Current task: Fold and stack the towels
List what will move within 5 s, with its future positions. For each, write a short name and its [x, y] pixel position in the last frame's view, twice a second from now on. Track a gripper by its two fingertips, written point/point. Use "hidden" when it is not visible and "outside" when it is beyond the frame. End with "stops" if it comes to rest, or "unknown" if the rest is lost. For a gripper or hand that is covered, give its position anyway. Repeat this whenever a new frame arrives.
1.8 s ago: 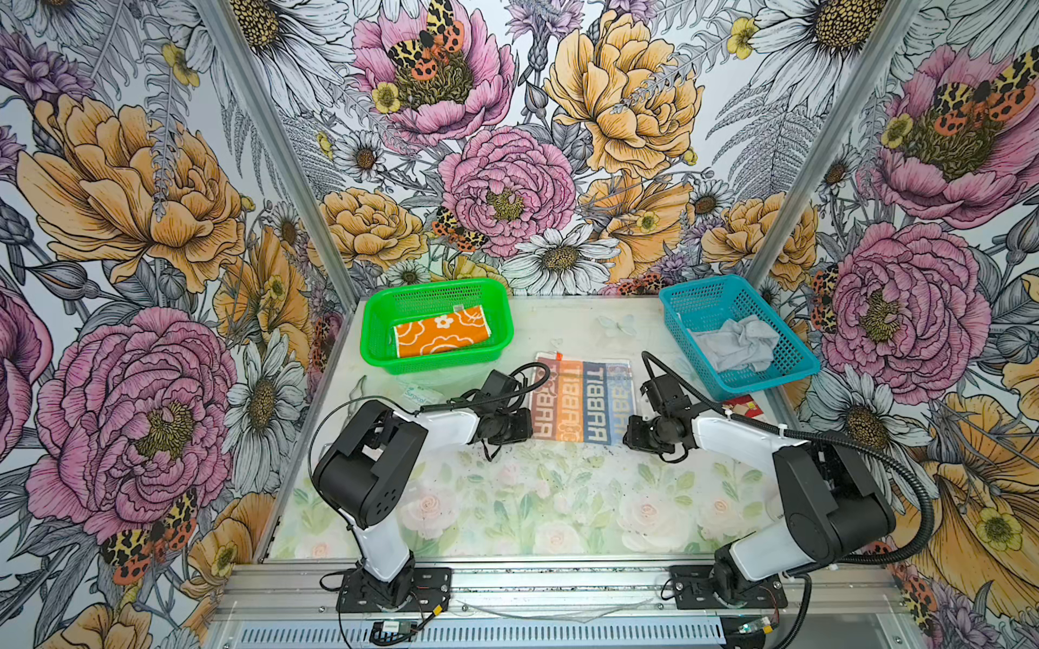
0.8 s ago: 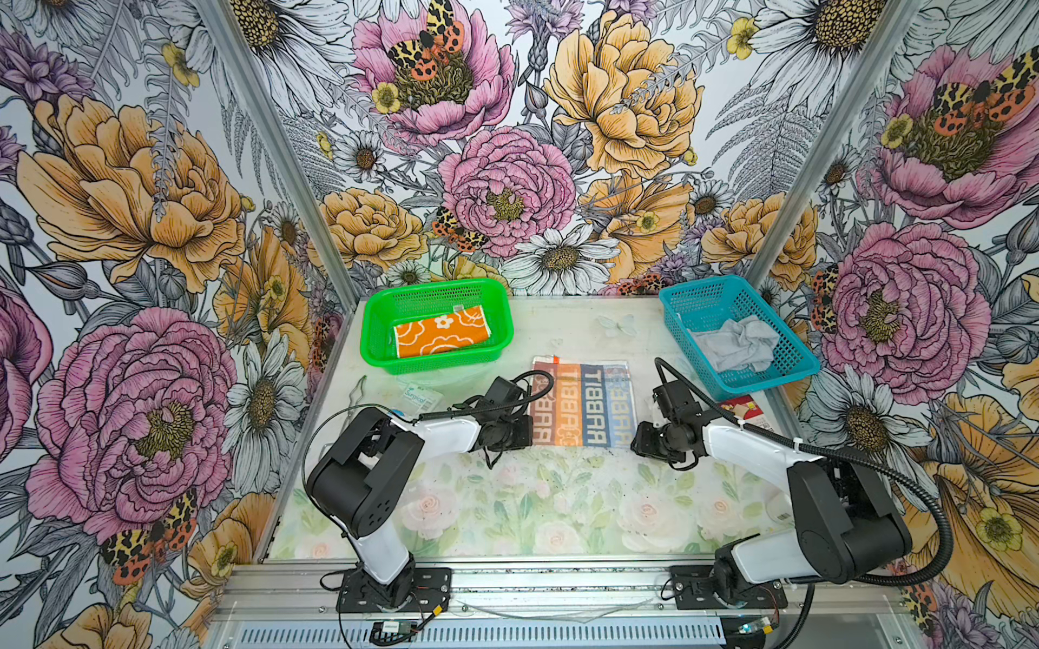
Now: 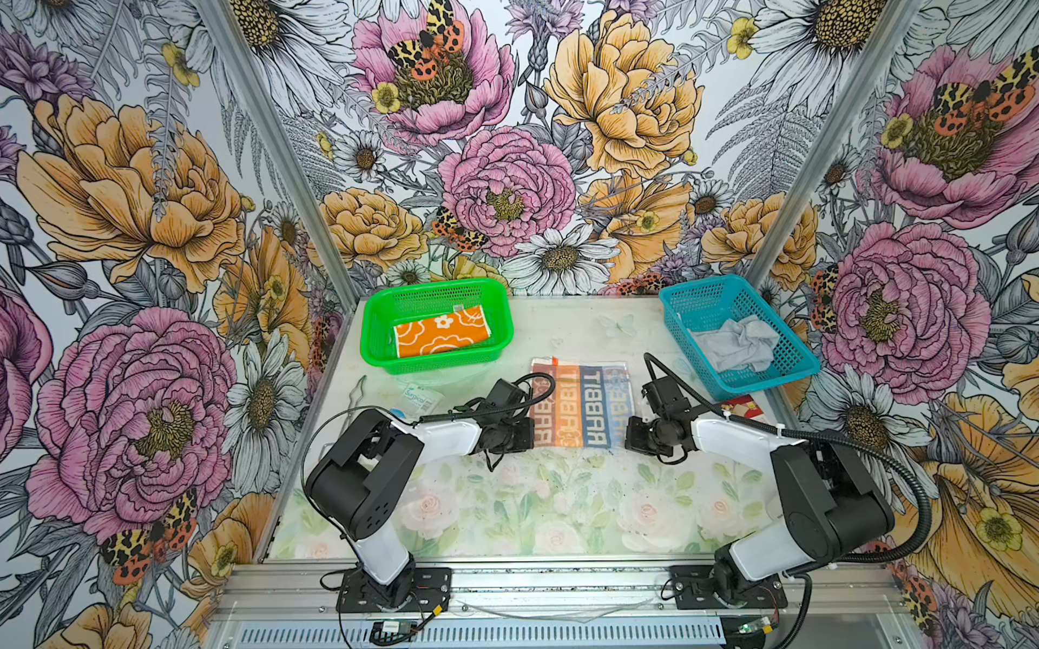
striped lettered towel: [580, 406] [580, 428] [578, 453] [577, 447] [576, 442] [575, 436] [577, 431] stops
left gripper: [534, 441]/[532, 448] [532, 471]/[531, 477] [524, 505]/[523, 511] [527, 484]/[525, 491] [529, 464]/[527, 471] [530, 443]/[529, 450] [527, 424]/[526, 431] [527, 412]/[524, 419] [526, 403]/[523, 410] [526, 412]/[523, 427] [530, 409]/[528, 420]
right gripper: [627, 440]/[628, 448] [632, 464]/[633, 471] [633, 484]/[636, 490] [631, 470]/[635, 477] [630, 457]/[633, 463] [628, 441]/[632, 447] [625, 421]/[628, 428] [620, 412]/[623, 419] [618, 406]/[622, 413] [617, 394]/[622, 402] [617, 396]/[622, 403]

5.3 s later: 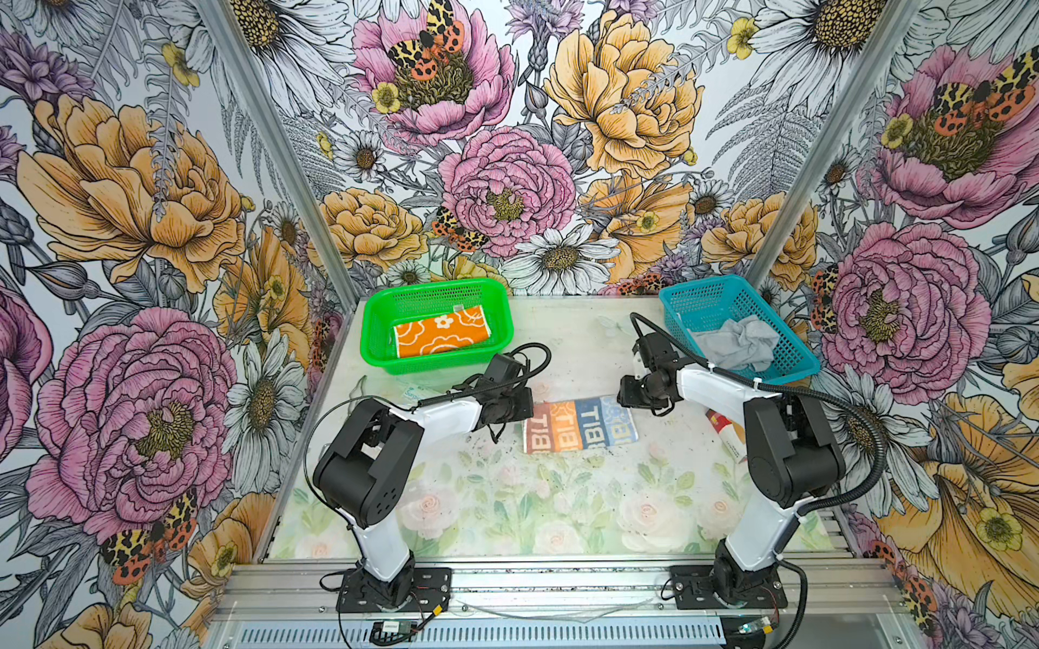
striped lettered towel: [580, 425] [579, 422] [576, 416] [575, 410] stops
left gripper: [532, 407]/[531, 415] [536, 399]/[535, 406] [537, 389]/[537, 396] [538, 382]/[536, 388] [538, 379]/[536, 386] [533, 386]/[532, 394] [528, 402]/[526, 410] [526, 388]/[523, 398] [539, 391]/[534, 405] [534, 397]/[527, 411] [524, 403]/[513, 415]
right gripper: [617, 398]/[622, 404] [620, 397]/[623, 403] [621, 393]/[624, 399] [622, 387]/[625, 393] [621, 384]/[624, 390] [620, 384]/[623, 391] [619, 383]/[622, 389] [619, 384]/[623, 392] [589, 382]/[595, 394] [585, 388]/[589, 400] [589, 396]/[592, 408]

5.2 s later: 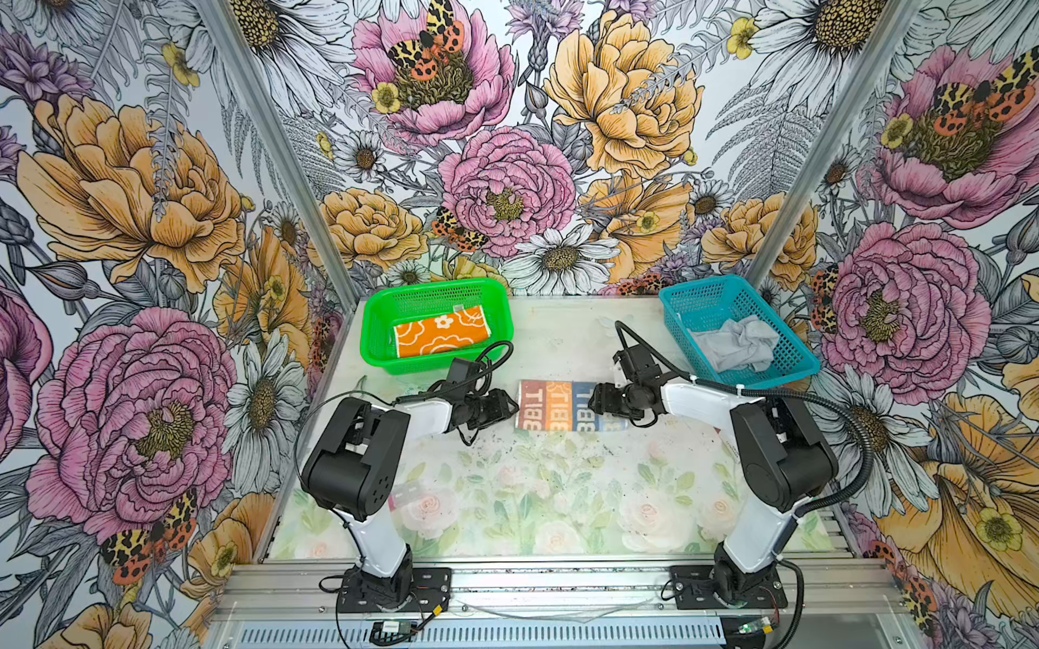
striped lettered towel: [570, 406] [570, 406] [571, 407] [568, 391] [552, 349] [506, 320] [469, 316] [455, 329] [444, 331] stops
left gripper: [519, 406]/[508, 417] [528, 400]/[515, 413] [532, 406]/[519, 416] [533, 380]/[525, 386] [527, 332]/[519, 336] [476, 309]/[468, 312] [441, 305]/[433, 309] [432, 315]/[424, 320] [421, 320]/[412, 325] [432, 323]/[418, 326] [489, 304]/[470, 308]
right gripper: [591, 399]/[593, 410] [591, 399]/[593, 410] [591, 399]/[593, 410] [585, 396]/[591, 412] [575, 413]/[589, 434] [572, 418]/[588, 438] [569, 420]/[585, 440] [566, 421]/[582, 440] [565, 422]/[581, 440] [580, 407]/[595, 426] [660, 347]/[672, 368]

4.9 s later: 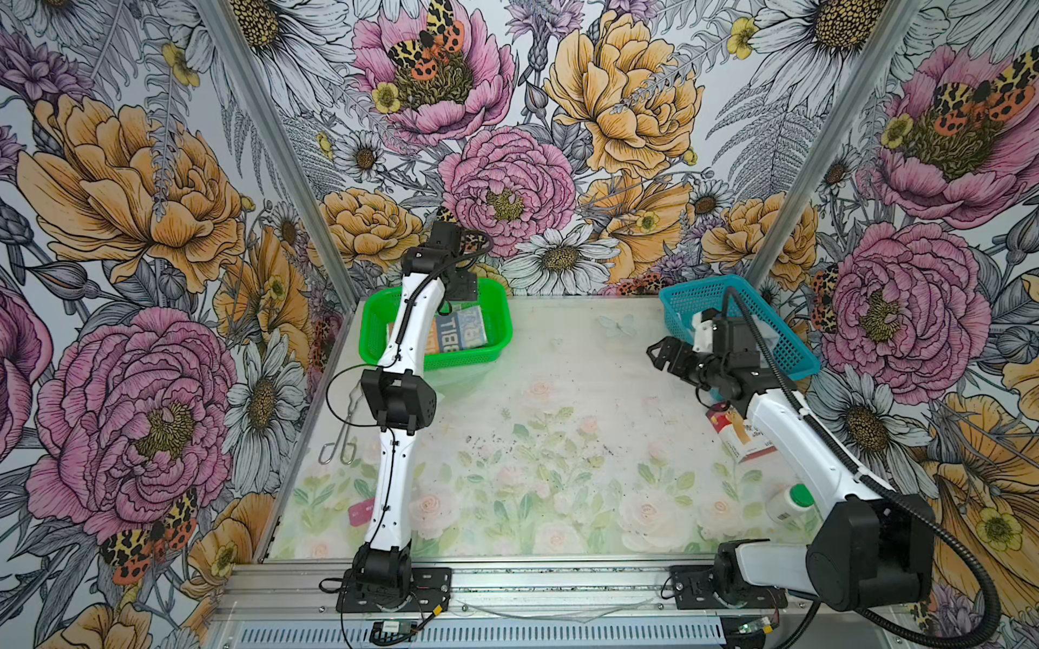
light grey towel: [737, 344] [737, 344] [737, 344] [736, 343] [725, 333] [643, 323] [562, 373] [575, 430] stops
left gripper: [474, 299]/[455, 300] [548, 324]/[531, 340] [574, 349]/[555, 377] [556, 380]/[530, 414] [566, 404]/[539, 439] [551, 396]/[525, 433] [539, 404]/[516, 440] [533, 416]/[517, 444] [505, 401]/[500, 422] [492, 400]/[489, 420] [490, 403]/[487, 422]
right gripper: [648, 349]/[659, 370] [709, 341]/[722, 359] [746, 337]/[760, 352] [738, 330]/[749, 342] [706, 299]/[713, 308] [655, 269]/[659, 277] [636, 313]/[639, 321] [627, 370]/[634, 381] [577, 401]/[587, 419] [553, 453]/[563, 471] [546, 457]/[557, 476]

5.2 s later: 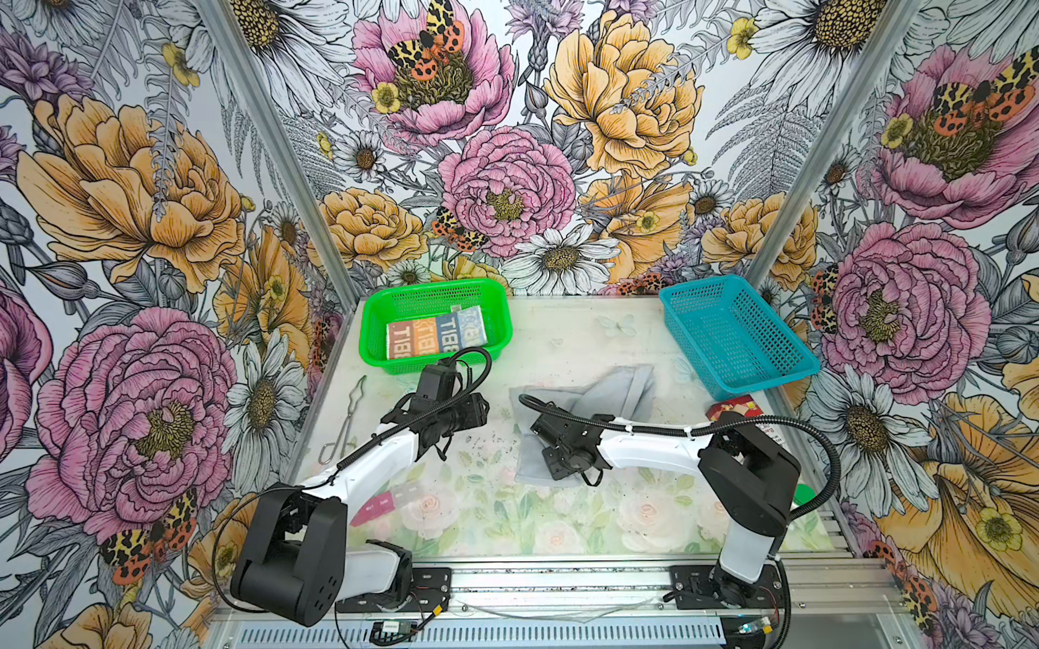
light grey towel: [580, 423] [588, 430] [599, 445] [599, 446] [601, 449] [601, 449] [599, 449] [599, 449] [596, 449] [591, 451] [587, 451]
left gripper: [489, 404]/[485, 423] [510, 414]/[507, 432] [537, 423]/[531, 440] [531, 435]/[526, 449] [534, 438]/[529, 451] [536, 440]/[531, 451] [529, 441]/[526, 451] [528, 441]/[524, 451] [521, 440]/[518, 448] [513, 445]/[510, 453] [509, 447]/[506, 453]
right gripper: [544, 459]/[555, 479] [567, 469]/[576, 487] [596, 490]/[606, 506] [596, 492]/[606, 508] [601, 493]/[609, 508] [606, 498]/[614, 513] [602, 501]/[610, 518] [599, 503]/[609, 519] [604, 498]/[610, 511] [599, 503]/[606, 514] [596, 506]/[602, 516]

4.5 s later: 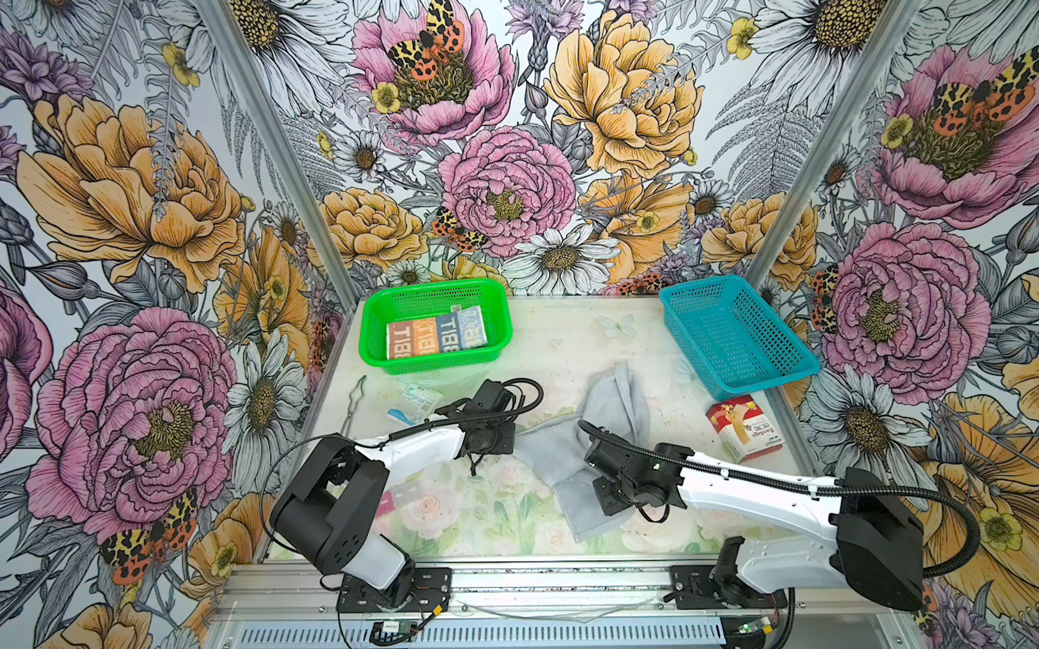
light grey towel: [591, 451] [587, 451] [586, 451] [586, 451] [586, 425] [587, 396] [591, 362] [601, 352] [609, 360] [619, 361] [598, 381]
left gripper: [513, 445]/[510, 453] [509, 447]/[506, 453] [508, 448]/[504, 454] [507, 448]/[503, 454] [501, 368]/[499, 374] [488, 292]/[487, 299] [449, 244]/[449, 252] [433, 233]/[433, 241] [432, 236]/[432, 244] [468, 225]/[468, 233] [503, 234]/[500, 242]
right gripper: [599, 503]/[606, 514] [596, 506]/[602, 516] [598, 504]/[604, 514] [602, 503]/[609, 513] [637, 388]/[640, 397] [680, 290]/[680, 298] [744, 257]/[746, 265] [784, 241]/[786, 249] [817, 254]/[817, 262] [784, 241]/[784, 249] [698, 235]/[698, 243]

